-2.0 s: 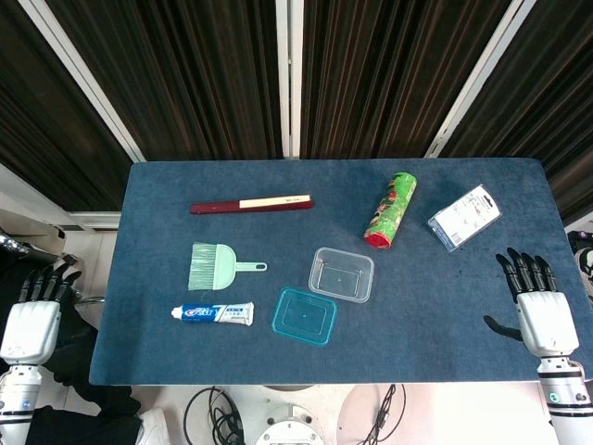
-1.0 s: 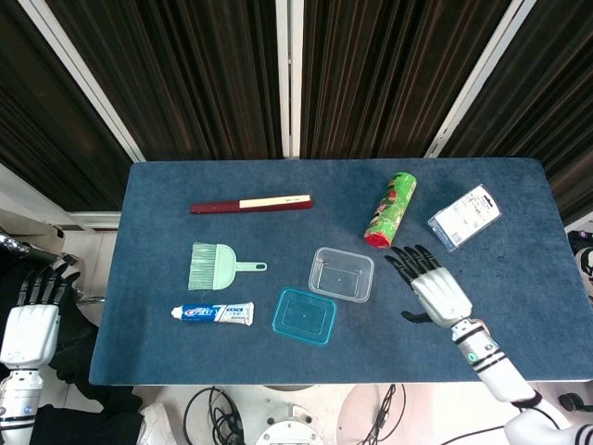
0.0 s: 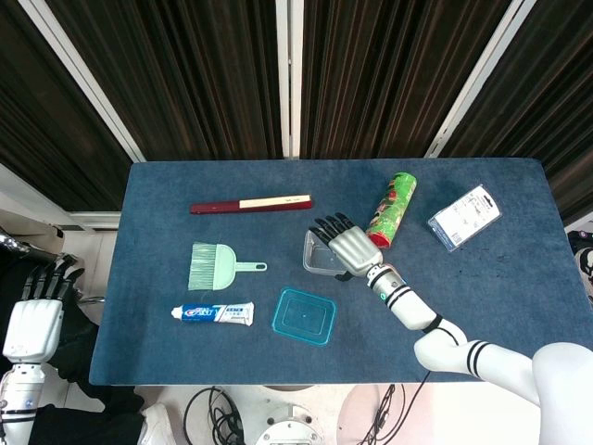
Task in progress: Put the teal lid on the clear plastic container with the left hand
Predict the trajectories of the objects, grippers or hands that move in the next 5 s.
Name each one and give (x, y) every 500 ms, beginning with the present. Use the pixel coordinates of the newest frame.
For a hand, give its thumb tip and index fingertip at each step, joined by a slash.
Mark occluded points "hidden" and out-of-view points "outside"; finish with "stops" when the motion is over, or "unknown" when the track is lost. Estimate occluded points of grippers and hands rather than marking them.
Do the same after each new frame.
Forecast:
teal plastic lid: (304, 316) (304, 316) (304, 316) (304, 316) (304, 316) (304, 316) (304, 316) (305, 315) (301, 300) (304, 269) (327, 246)
left robot hand: (95, 328)/(84, 269) (116, 316)/(115, 261) (175, 323)/(191, 272) (239, 338)/(277, 294) (275, 339)/(308, 296) (290, 333)/(318, 293) (294, 329)/(316, 292) (295, 328)/(318, 293) (288, 317)/(313, 274) (288, 288)/(313, 241) (309, 263)/(335, 219)
right robot hand: (335, 276)/(309, 228) (335, 272)/(310, 223) (368, 273)/(347, 220) (467, 278)/(476, 214) (472, 282)/(486, 218) (475, 284)/(490, 221) (476, 286)/(492, 223) (476, 286)/(491, 224) (474, 287)/(490, 224) (475, 288)/(491, 224) (479, 288)/(497, 224)

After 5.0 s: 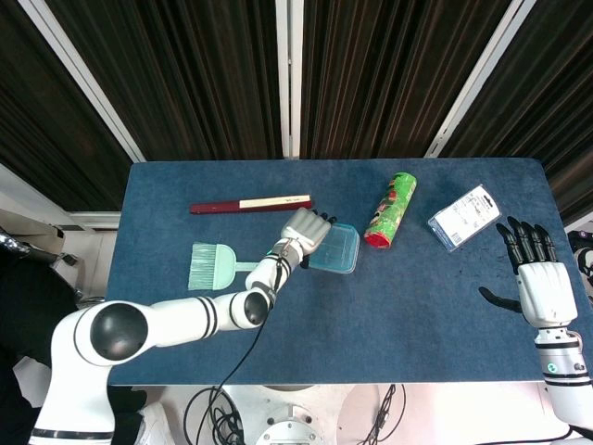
left robot hand: (309, 263)/(335, 219) (319, 264)/(344, 222) (320, 262)/(341, 222) (322, 262)/(343, 222) (322, 262)/(342, 222) (322, 262)/(343, 222) (314, 271)/(339, 229) (307, 274)/(331, 231) (303, 278)/(328, 234) (298, 289)/(330, 246) (291, 299)/(321, 259)
right robot hand: (479, 288)/(497, 224) (481, 289)/(499, 224) (485, 291)/(506, 227) (488, 291)/(508, 228) (489, 292)/(511, 229) (490, 293)/(514, 230) (488, 295)/(511, 231) (486, 295)/(508, 231) stops

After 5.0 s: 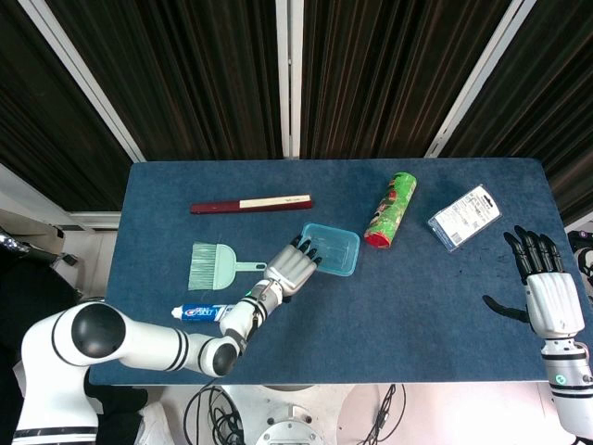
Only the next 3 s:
left robot hand: (291, 299)/(321, 259) (291, 300)/(322, 260) (302, 297)/(333, 255) (313, 283)/(345, 240) (325, 281)/(354, 242) (325, 282)/(354, 244) (321, 292)/(355, 251)
right robot hand: (483, 297)/(504, 233) (485, 298)/(506, 234) (485, 298)/(508, 235) (487, 299)/(511, 235) (492, 299)/(517, 235) (493, 299)/(518, 236) (488, 297)/(512, 233)

